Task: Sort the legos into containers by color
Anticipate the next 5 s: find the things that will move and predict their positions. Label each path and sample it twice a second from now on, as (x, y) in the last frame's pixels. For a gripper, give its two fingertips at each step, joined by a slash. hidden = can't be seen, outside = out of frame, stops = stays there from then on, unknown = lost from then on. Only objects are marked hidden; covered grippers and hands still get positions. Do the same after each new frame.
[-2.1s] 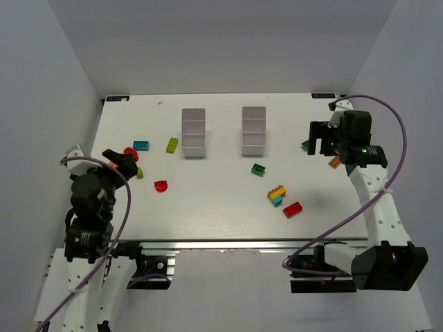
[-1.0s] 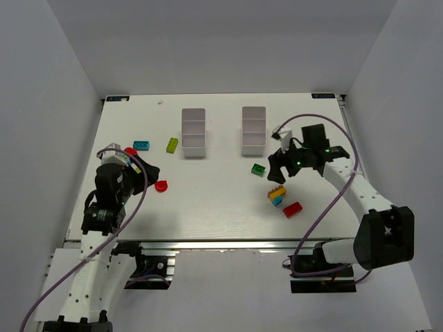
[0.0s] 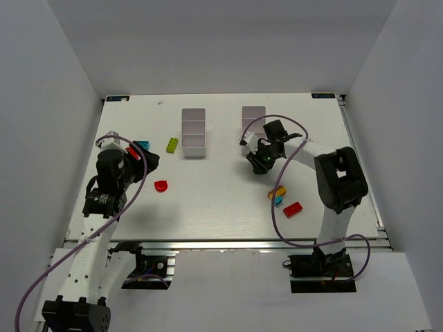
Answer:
dark green lego brick: hidden (307, 145) (307, 145) (307, 145) (307, 145) (307, 145) (307, 145) (307, 145) (307, 145) (307, 145) (302, 136)
robot's right gripper: (255, 172)/(258, 166) (247, 134)/(252, 128) (242, 113)/(247, 107) (246, 108)/(251, 102) (248, 112)/(257, 102) (294, 114)/(310, 109) (301, 135)/(319, 135) (304, 138)/(319, 145) (300, 142)/(314, 149) (302, 142)/(312, 148) (300, 141)/(307, 144)

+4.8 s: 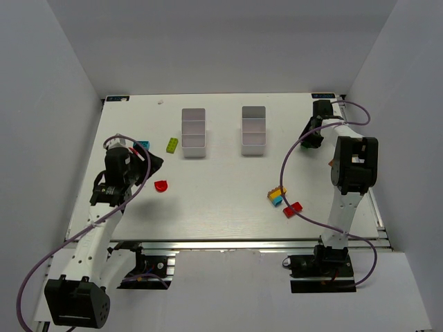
dark green lego brick: (307, 145) (297, 128) (277, 115) (244, 112) (246, 111) hidden hidden hidden hidden hidden hidden
robot's left gripper: (149, 169)/(162, 160) (146, 168)/(159, 158) (144, 167)/(157, 158) (141, 169)/(155, 159) (141, 171)/(155, 161) (141, 171)/(156, 161) (142, 171)/(155, 162) (139, 172)/(150, 164) (135, 168)/(151, 158) (133, 173)/(152, 163) (131, 176)/(145, 168)
robot's right gripper: (303, 143)/(310, 146) (298, 132)/(305, 134) (272, 122)/(276, 116) (241, 119)/(243, 111) (245, 115)/(247, 107) (250, 116)/(252, 108) (251, 116)/(255, 104) (259, 121)/(266, 109) (283, 129)/(290, 122) (299, 164)/(307, 154) (298, 159)/(308, 153)

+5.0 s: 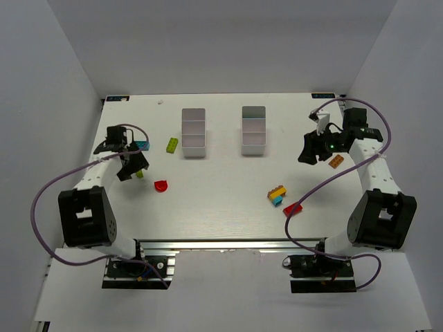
small lime lego brick: (139, 173) (140, 172) (145, 163) (175, 121) (190, 111) hidden hidden hidden hidden hidden hidden
robot's left gripper: (131, 176)/(145, 168) (134, 174)/(145, 170) (143, 164)/(148, 162) (176, 113)/(179, 109) (194, 114)/(198, 111) (189, 115)/(195, 110) (190, 110)/(190, 110) (154, 142)/(164, 139) (156, 156)/(175, 156) (156, 152)/(173, 153) (160, 147)/(174, 147)
robot's right gripper: (298, 159)/(308, 153) (295, 159)/(305, 154) (293, 158)/(302, 153) (287, 157)/(295, 152) (286, 159)/(294, 153) (285, 158)/(293, 153) (285, 159)/(293, 153) (284, 163)/(287, 159) stops

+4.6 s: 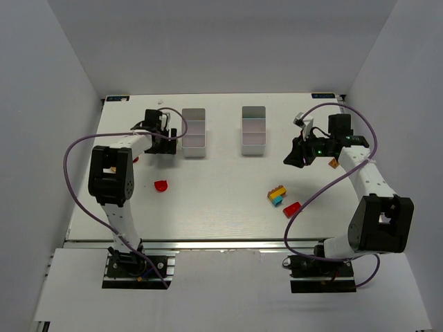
long lime lego brick: hidden hidden (165, 140) (171, 132) (181, 115) (193, 103) (192, 101) (192, 103) hidden hidden hidden
robot's left gripper: (156, 152)/(173, 153) (160, 147)/(174, 147) (164, 144)/(171, 144) (163, 123)/(170, 122) (182, 112)/(188, 112) (192, 107)/(198, 108) (189, 104)/(196, 105) (188, 106)/(195, 107) (186, 106)/(197, 108) (166, 100)/(172, 99) (131, 141)/(148, 130)
robot's right gripper: (284, 161)/(288, 156) (284, 161)/(288, 156) (284, 161)/(288, 156) (283, 161)/(288, 156) (283, 160)/(288, 155) (283, 160)/(287, 155) (283, 160)/(287, 155) (283, 160)/(287, 155) (282, 160)/(287, 155) (283, 165)/(289, 157) (281, 180)/(284, 164)

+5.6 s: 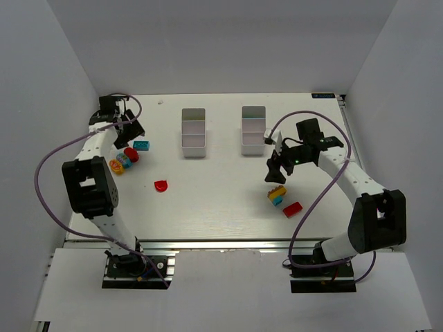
red rectangular lego brick: (293, 210) (293, 210) (293, 210) (293, 210) (293, 210) (293, 210) hidden hidden (248, 153) (193, 126) (186, 121)
robot's left gripper: (128, 144)/(142, 135) (136, 140)/(151, 135) (148, 159)/(163, 154) (148, 182)/(167, 174) (145, 181)/(163, 172) (142, 179)/(160, 169) (140, 180)/(159, 170) (139, 178)/(158, 169) (138, 174)/(156, 163) stops
robot's right gripper: (265, 180)/(270, 164) (263, 178)/(270, 163) (264, 178)/(271, 163) (293, 167)/(305, 155) (297, 217)/(290, 196) (292, 220)/(284, 205) (291, 219)/(284, 207) (290, 217)/(286, 210) (237, 152)/(239, 144) (183, 122)/(186, 116) (180, 120)/(183, 114)

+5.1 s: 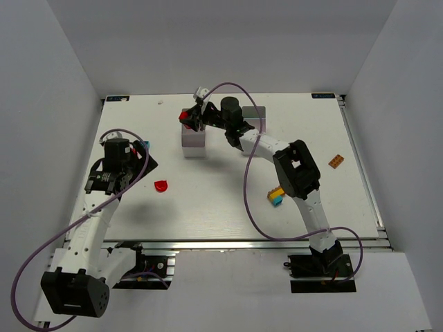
red rectangular lego brick: (186, 120) (187, 122) (193, 130) stops
robot's left gripper: (138, 175)/(155, 163) (138, 176)/(155, 163) (142, 183)/(158, 170) (150, 194)/(164, 182) (155, 190)/(170, 179) (153, 188)/(167, 180) (154, 187)/(166, 182) (155, 187)/(164, 183) (151, 189)/(166, 184) (155, 193)/(169, 188) (157, 192)/(167, 188)
robot's right gripper: (180, 120)/(183, 113) (182, 122)/(185, 116) (183, 125)/(188, 115) (205, 129)/(210, 115) (223, 165)/(228, 151) (225, 166)/(230, 151) stops

